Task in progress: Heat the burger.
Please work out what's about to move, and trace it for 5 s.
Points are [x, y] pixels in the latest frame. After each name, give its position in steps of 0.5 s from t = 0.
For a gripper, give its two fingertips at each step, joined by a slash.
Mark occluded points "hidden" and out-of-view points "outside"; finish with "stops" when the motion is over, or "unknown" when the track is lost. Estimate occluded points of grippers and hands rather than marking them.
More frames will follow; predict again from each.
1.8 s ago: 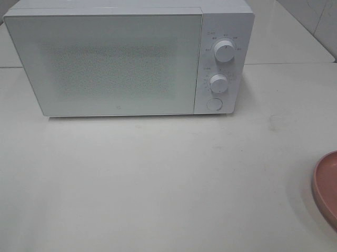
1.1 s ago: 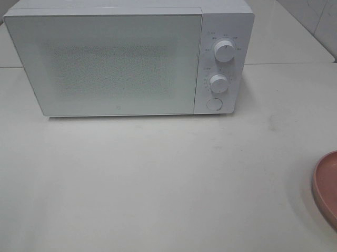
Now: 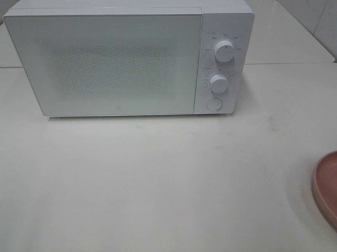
black robot gripper: outside outside outside [307, 79]/[314, 79] [274, 100]/[281, 100] [232, 116]/[239, 117] [221, 121]/[227, 124] [222, 115]/[228, 117] [227, 122]/[231, 128] [231, 129]/[233, 139] [230, 135]/[232, 144]

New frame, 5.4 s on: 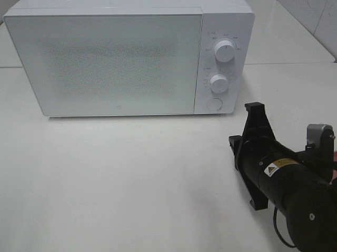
white microwave door: [109, 65] [109, 65] [109, 65] [109, 65] [109, 65] [109, 65] [104, 74] [91, 99] [72, 113] stops
black robot gripper: [231, 138]/[233, 147] [225, 126]/[227, 135] [221, 117]/[223, 124] [218, 110]/[219, 117] [215, 105]/[216, 111] [213, 102]/[215, 108] [212, 101]/[214, 107] [211, 100]/[212, 106] [211, 99]/[213, 104] [213, 98]/[214, 104] [216, 104]/[216, 111]

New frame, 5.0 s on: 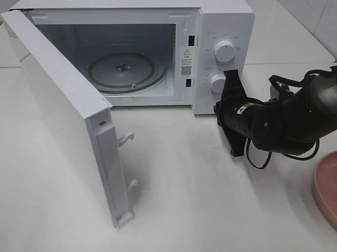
black robot gripper: [216, 104]/[216, 111] [218, 110]/[215, 118] [226, 139]/[228, 142] [233, 167]/[241, 166] [256, 175]/[283, 171] [284, 185]/[335, 172] [299, 183]/[336, 171] [292, 193]/[336, 184] [289, 200]/[336, 194] [297, 201]/[331, 196] [318, 205]/[329, 200]

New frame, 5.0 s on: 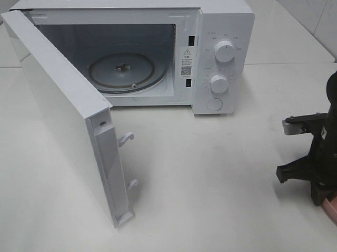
pink plate: [335, 187] [336, 184] [336, 180] [336, 177] [336, 174] [336, 170] [335, 166] [329, 153] [321, 144] [296, 134] [268, 128]
burger with lettuce: hidden hidden hidden hidden hidden hidden hidden [334, 119] [321, 114] [288, 105] [252, 101]
black robot gripper: [318, 205]/[329, 200] [321, 203]/[331, 198] [321, 201]/[330, 194] [320, 201]/[329, 193] [320, 203]/[328, 195] [317, 205]/[325, 197] [312, 206]/[318, 197] [319, 199]/[323, 189] [321, 190]/[324, 180] [308, 177]/[310, 166] [292, 168]/[293, 157]

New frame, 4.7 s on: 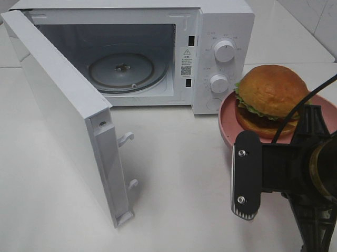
pink plate: [282, 129] [259, 128] [221, 129] [212, 131] [203, 136] [190, 119] [169, 107] [158, 97] [146, 93] [136, 89] [129, 83]
burger with lettuce: [271, 101] [240, 101] [201, 103] [191, 108] [182, 116] [170, 99] [152, 88] [142, 79] [130, 77] [120, 75] [113, 68]
black robot gripper: [301, 171]/[302, 160] [285, 166]/[287, 155] [259, 162]/[261, 152] [255, 160]/[258, 150] [255, 160]/[257, 150] [237, 140]/[240, 131] [214, 126]/[217, 117] [196, 115]/[199, 106] [179, 108]/[182, 100] [167, 102]/[169, 94] [156, 96]/[159, 89]

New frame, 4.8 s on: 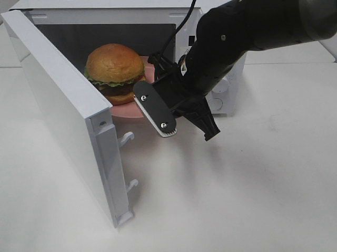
pink plate: [132, 87] [126, 78] [125, 73] [127, 70] [126, 67] [122, 66] stops
burger with lettuce: [115, 74] [111, 62] [110, 55] [113, 52] [111, 50] [108, 50] stops
black robot gripper: [161, 99]/[163, 91] [151, 93]/[154, 85] [145, 89]/[147, 82] [141, 88]/[143, 81] [136, 86]/[138, 79] [132, 86]/[133, 77] [132, 90]/[130, 71] [135, 96]/[131, 63] [145, 103]/[140, 61] [160, 113]/[157, 63] [175, 122]/[173, 65]

